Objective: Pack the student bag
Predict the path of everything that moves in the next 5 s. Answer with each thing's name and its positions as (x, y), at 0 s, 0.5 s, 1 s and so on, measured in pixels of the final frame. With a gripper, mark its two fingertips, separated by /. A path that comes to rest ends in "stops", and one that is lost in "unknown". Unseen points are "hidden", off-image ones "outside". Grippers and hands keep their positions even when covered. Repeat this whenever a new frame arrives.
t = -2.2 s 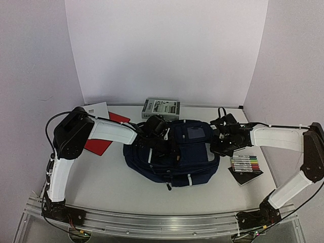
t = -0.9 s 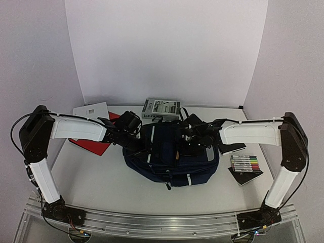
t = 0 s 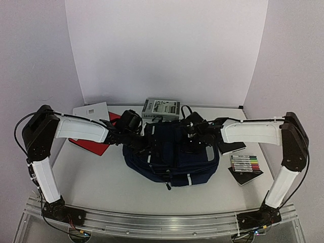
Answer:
thick grey book: (161, 109) (161, 109) (161, 109) (161, 109) (161, 109) (161, 109) (161, 109) (161, 109) (161, 109) (161, 109) (151, 108)
left gripper: (151, 152)/(154, 147) (162, 150)/(166, 143) (169, 150)/(172, 145) (175, 151)/(178, 147) (153, 142)/(158, 135) (133, 146)/(140, 134) (127, 144)/(135, 132) (129, 141)/(136, 131) (130, 141)/(136, 134) (131, 145)/(134, 140) (128, 152)/(131, 146)
right gripper: (185, 151)/(181, 147) (208, 142)/(204, 137) (205, 141)/(202, 137) (199, 142)/(195, 139) (187, 145)/(183, 141) (182, 153)/(178, 149) (185, 155)/(182, 150) (196, 146)/(192, 141) (206, 144)/(202, 139) (216, 153)/(212, 149) (212, 142)/(208, 137)

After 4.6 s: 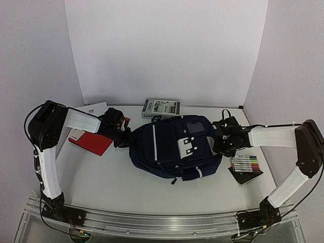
navy blue backpack: (175, 148) (172, 147) (169, 145) (169, 145) (169, 145) (169, 145) (171, 146) (175, 148) stops
thick grey book: (161, 109) (149, 108) (139, 106) stops
left gripper: (131, 145)/(134, 141) (128, 153)/(131, 147) (124, 159)/(127, 152) (122, 152)/(126, 144) (123, 153)/(127, 145) (123, 154)/(127, 147) (126, 155)/(128, 150) (130, 156)/(132, 152) (131, 153)/(134, 146) (130, 151)/(135, 142) (130, 151)/(135, 143)
right gripper: (217, 153)/(213, 149) (211, 140)/(207, 135) (206, 127)/(202, 121) (185, 145)/(180, 139) (174, 166)/(169, 161) (174, 172)/(169, 167) (169, 174)/(165, 168) (158, 171)/(154, 165) (150, 165)/(147, 158) (156, 170)/(152, 164) (156, 176)/(152, 170)

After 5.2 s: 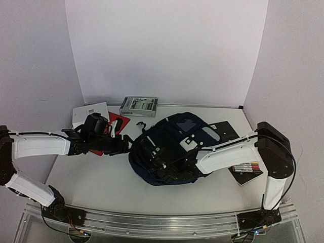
left gripper: (130, 151)/(134, 143) (138, 152)/(142, 145) (147, 152)/(151, 148) (155, 153)/(158, 150) (157, 154)/(160, 151) (160, 154)/(163, 152) (163, 154)/(165, 152) (162, 154)/(164, 152) (163, 155)/(165, 153) (159, 155)/(162, 152) (143, 145)/(145, 142)
right gripper: (155, 176)/(151, 171) (160, 172)/(156, 166) (165, 168)/(162, 161) (170, 165)/(167, 158) (170, 165)/(168, 158) (171, 166)/(168, 158) (173, 165)/(170, 157) (173, 165)/(170, 157) (173, 165)/(170, 157) (173, 165)/(170, 157) (175, 162)/(172, 154)

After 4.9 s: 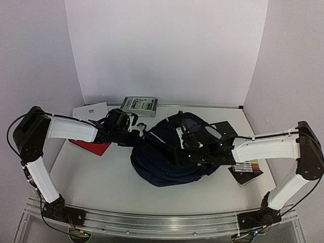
left gripper: (144, 144)/(146, 141) (140, 149)/(142, 146) (140, 151)/(142, 148) (142, 148)/(144, 145) (144, 145)/(146, 141) (139, 141)/(142, 136) (125, 136)/(132, 130) (112, 131)/(121, 124) (102, 131)/(114, 124) (100, 132)/(112, 125) (98, 133)/(110, 125)
right gripper: (175, 163)/(173, 155) (171, 154)/(168, 147) (154, 151)/(151, 142) (155, 153)/(152, 145) (156, 155)/(153, 147) (159, 151)/(155, 143) (163, 139)/(161, 129) (168, 127)/(166, 116) (215, 131)/(209, 127) (229, 147)/(219, 143) (241, 160)/(227, 156)

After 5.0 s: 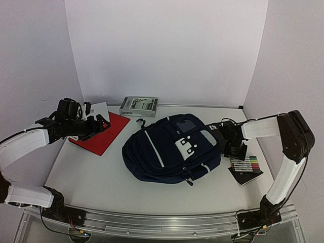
pack of coloured markers: (245, 164) (247, 161) (249, 158) (248, 158) (248, 158) (247, 157) (245, 155) (246, 155) (245, 155) (245, 155) (243, 152)
small black notebook: (246, 173) (247, 172) (249, 171) (249, 171) (249, 171) (247, 169) (247, 167) stops
right gripper: (241, 160)/(227, 156) (240, 154)/(228, 150) (240, 148)/(228, 143) (249, 156)/(239, 147) (259, 163)/(250, 151) (254, 165)/(248, 155) (254, 161)/(250, 151) (262, 149)/(258, 139) (257, 156)/(253, 148) (252, 164)/(247, 158) (251, 162)/(246, 155)

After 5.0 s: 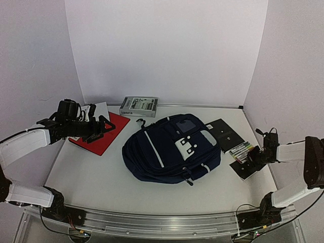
pack of coloured markers: (243, 152) (242, 152) (240, 151) (239, 150) (239, 150) (234, 147) (229, 144) (225, 142) (223, 142) (224, 143) (225, 145)
large black notebook: (223, 135) (222, 134) (220, 134) (220, 134) (220, 134) (215, 131) (211, 128) (208, 126) stops
left gripper: (103, 136)/(115, 127) (103, 136)/(115, 127) (103, 136)/(115, 127) (104, 136)/(116, 126) (106, 134)/(118, 125) (106, 134)/(118, 125) (110, 134)/(122, 125) (126, 133)/(138, 125) (145, 138)/(156, 132) (174, 155)/(182, 150) (191, 166)/(196, 162)
right gripper: (251, 162)/(247, 155) (250, 160)/(246, 154) (250, 154)/(246, 149) (251, 154)/(248, 148) (254, 155)/(251, 149) (249, 150)/(246, 144) (244, 143)/(241, 138) (243, 135)/(239, 130) (239, 132)/(235, 127) (230, 137)/(224, 132) (223, 143)/(217, 138)

